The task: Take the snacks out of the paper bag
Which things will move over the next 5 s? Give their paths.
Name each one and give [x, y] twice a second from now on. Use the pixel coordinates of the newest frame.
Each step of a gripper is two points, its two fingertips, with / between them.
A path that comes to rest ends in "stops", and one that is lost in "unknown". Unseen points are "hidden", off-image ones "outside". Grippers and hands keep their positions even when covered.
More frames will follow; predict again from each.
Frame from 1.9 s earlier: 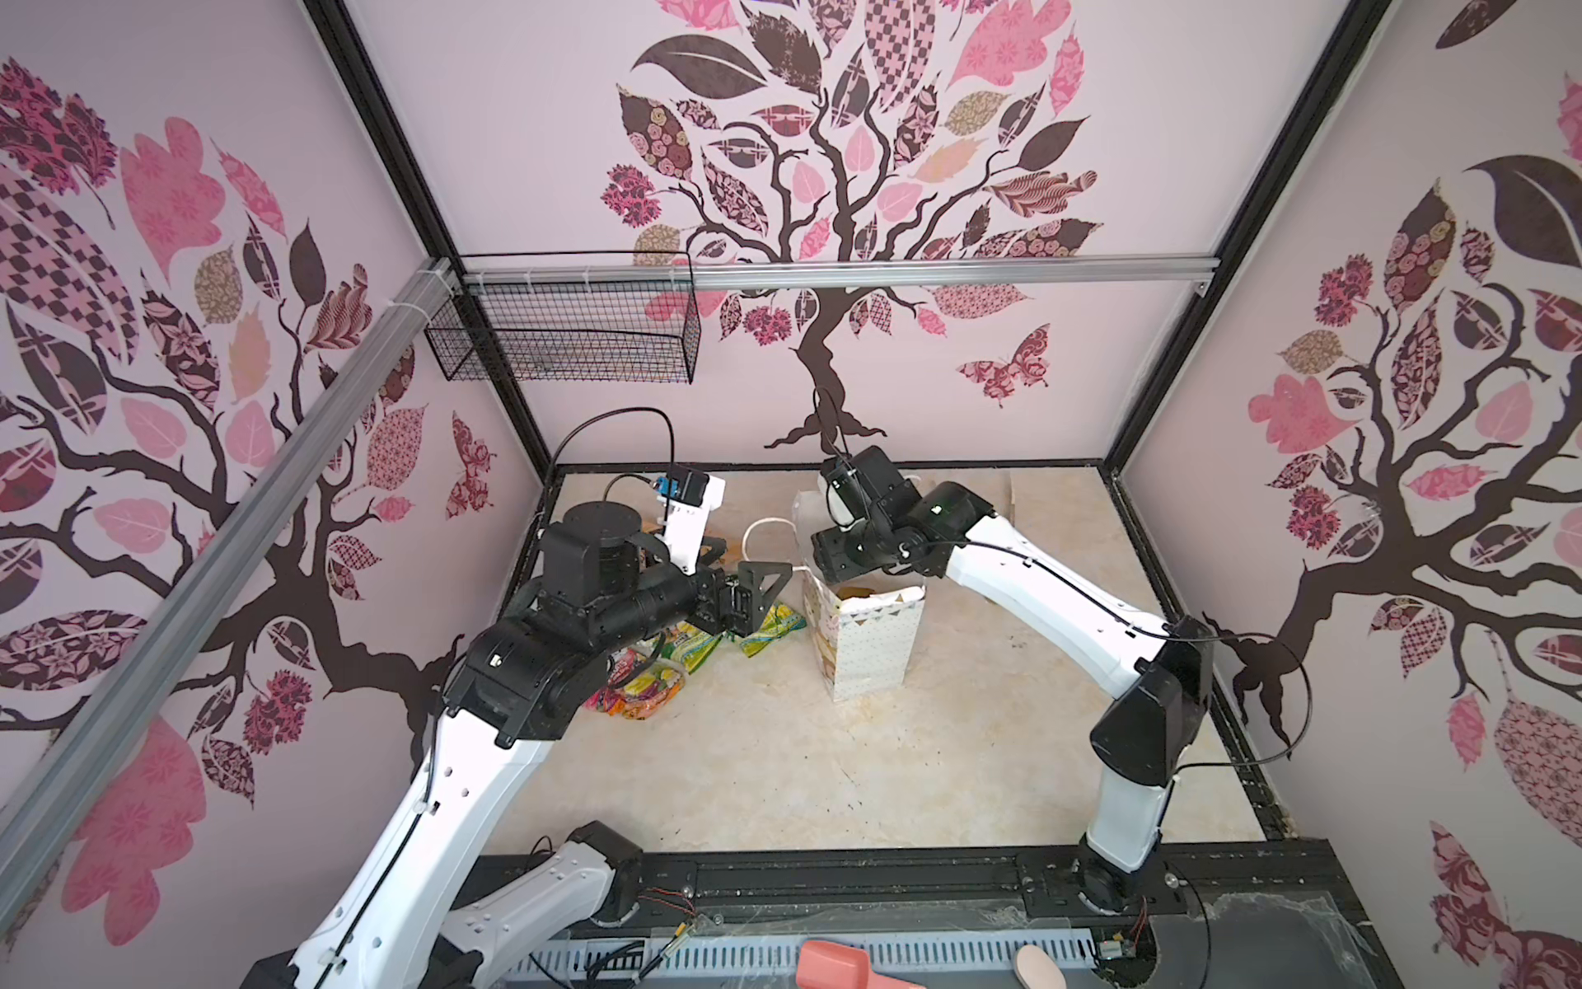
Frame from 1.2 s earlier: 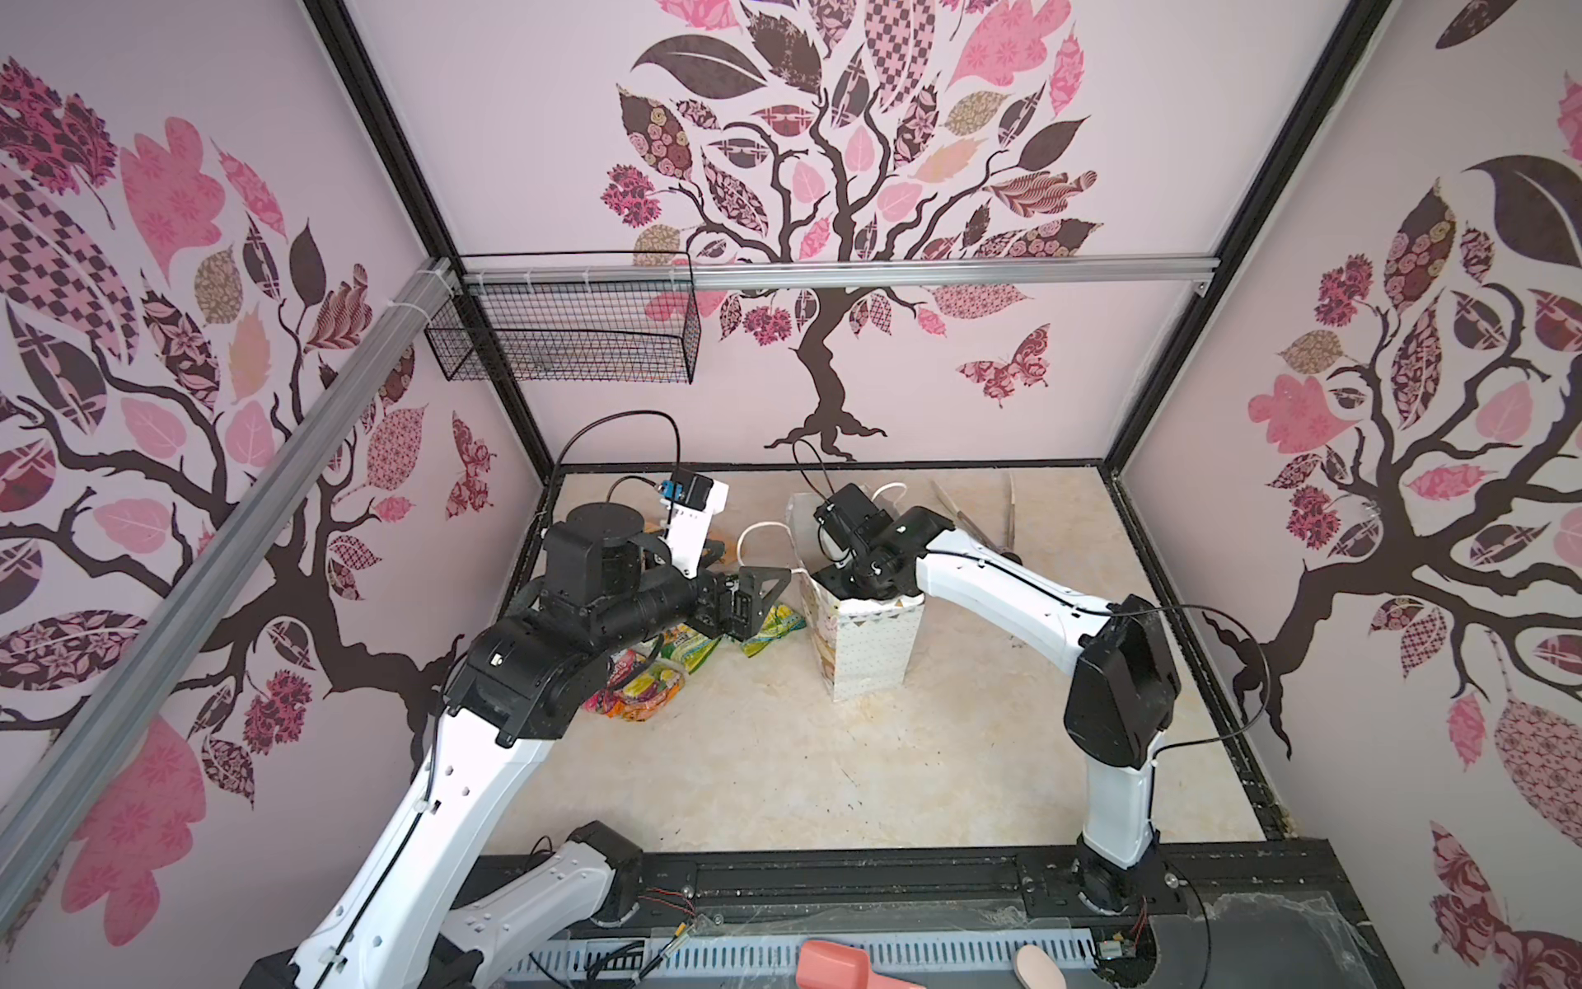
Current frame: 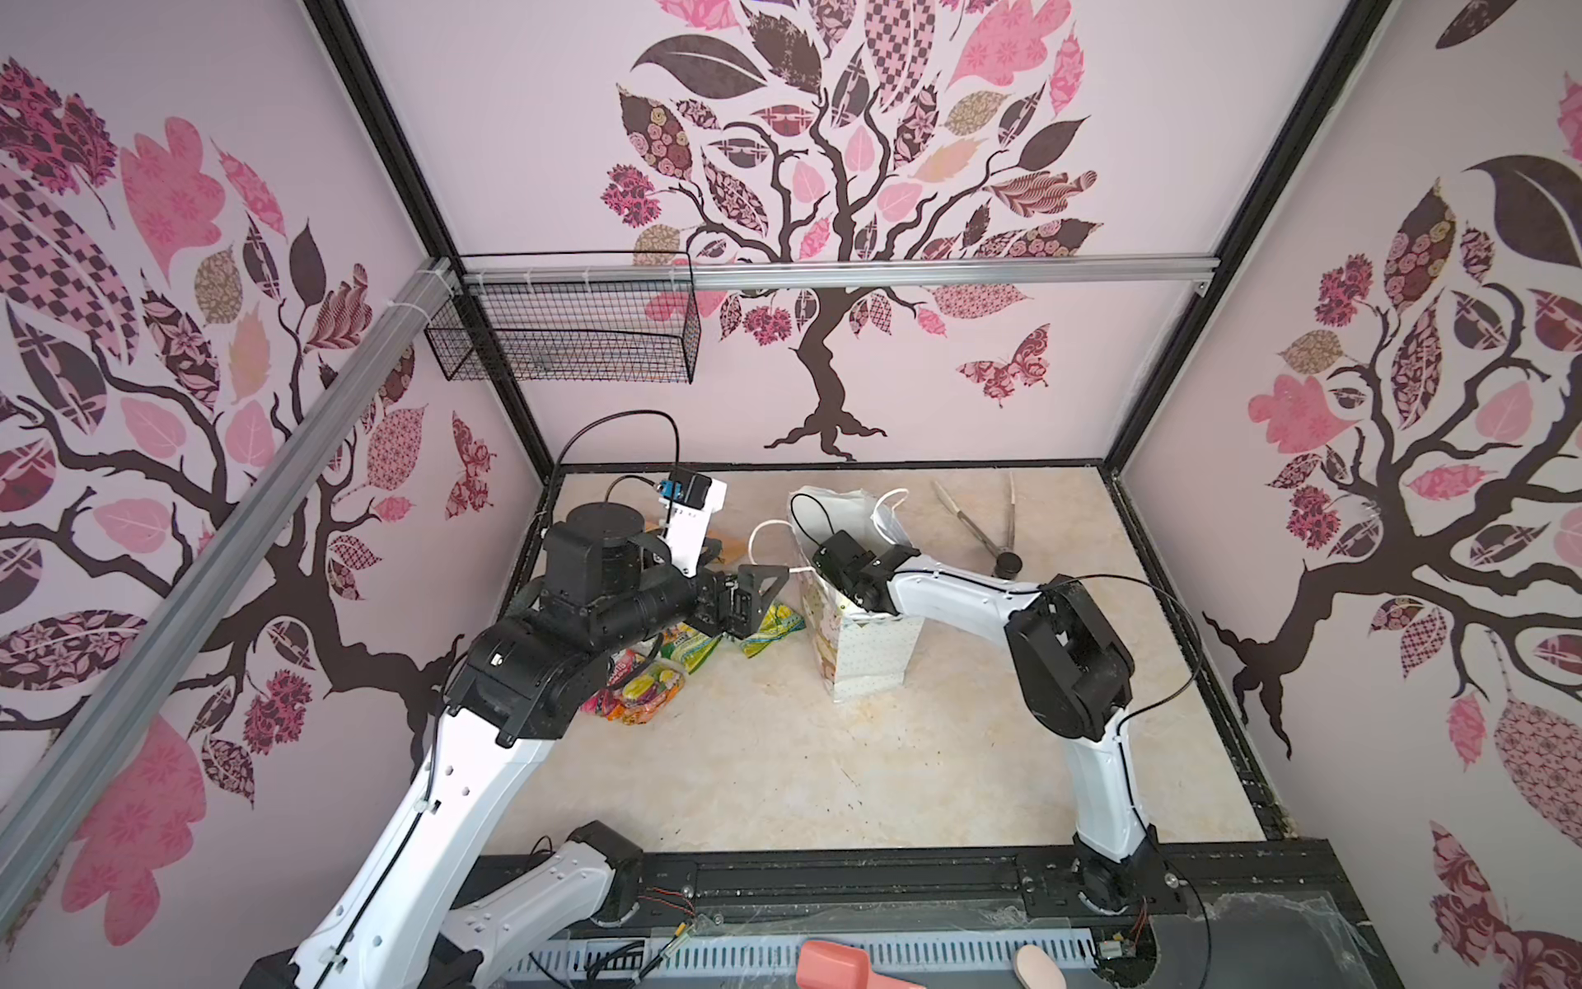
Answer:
yellow snack packet: hidden hidden hidden hidden [845, 584] [843, 573] [843, 569] [843, 576] [838, 568] [842, 554] [852, 533]
robot's left gripper: [723, 545]/[787, 573] [722, 545]/[786, 572] [720, 544]/[785, 571] [720, 543]/[785, 569] [725, 541]/[789, 566] [746, 574]/[803, 589] [765, 589]/[813, 600] [768, 578]/[820, 577] [778, 590]/[824, 587] [763, 579]/[817, 576] [753, 550]/[808, 543]
robot's right gripper: [828, 648]/[866, 635] [841, 637]/[853, 633] [848, 632]/[850, 631] [845, 603]/[847, 603] [845, 592]/[847, 591] [841, 575]/[843, 575] [829, 573]/[831, 573] [834, 580]/[835, 580] [831, 569]/[833, 569] [837, 550]/[839, 550] [844, 534]/[846, 533]

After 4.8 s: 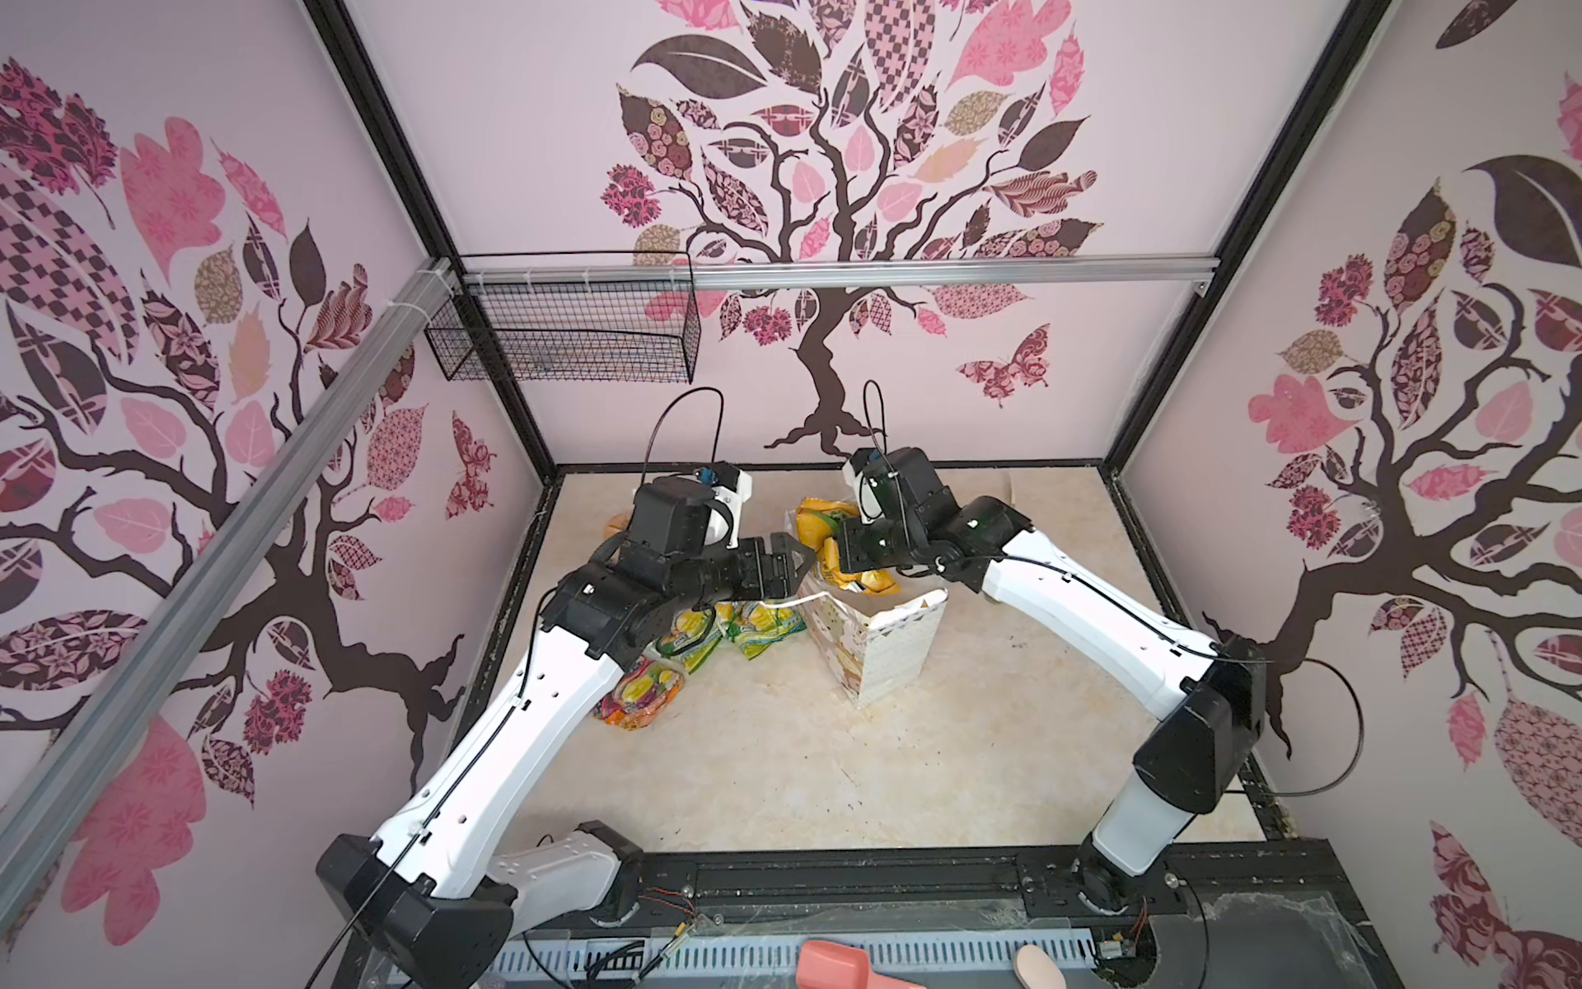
yellow snack packet: [845, 546] [862, 513] [857, 505] [842, 512] [828, 520] [803, 522] [744, 537] [702, 584] [697, 637] [719, 669] [728, 677]
robot's left gripper: [757, 560]/[813, 556] [750, 523]/[802, 510] [787, 502]/[827, 485] [795, 492]/[832, 476] [815, 494]/[819, 492] [785, 493]/[788, 493] [716, 520]/[719, 520] [646, 575]/[648, 573] [677, 622]/[679, 621] [705, 666]/[706, 664] [692, 681]/[715, 659]
robot's right gripper: [839, 542]/[841, 542] [854, 510]/[856, 509] [856, 496]/[858, 495] [838, 508]/[840, 507] [816, 521]/[833, 509] [822, 542]/[873, 494] [866, 557]/[916, 505] [859, 559]/[910, 507] stops

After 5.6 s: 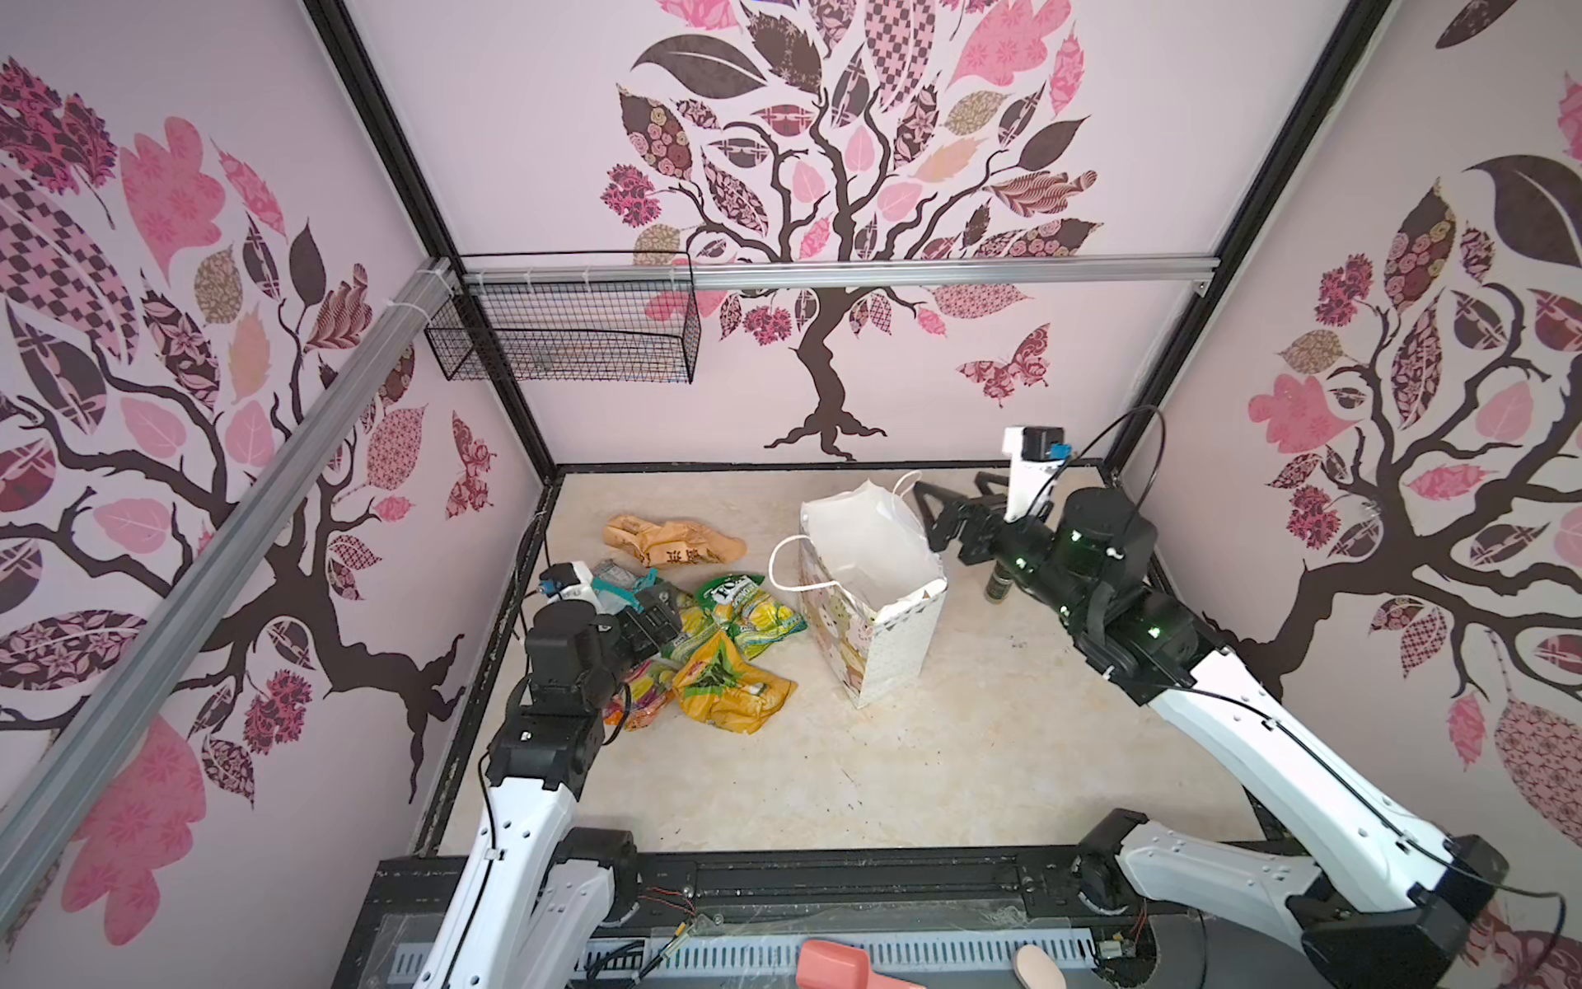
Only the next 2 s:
robot's left gripper: [620, 619]/[673, 588] [557, 602]/[619, 574] [572, 617]/[630, 593] [604, 595]/[663, 586] [605, 593]/[664, 585]
robot's right gripper: [918, 485]/[978, 477] [1050, 528]/[1102, 563] [1047, 596]/[1106, 623] [1033, 589]/[1093, 605] [1028, 589]/[1088, 603]

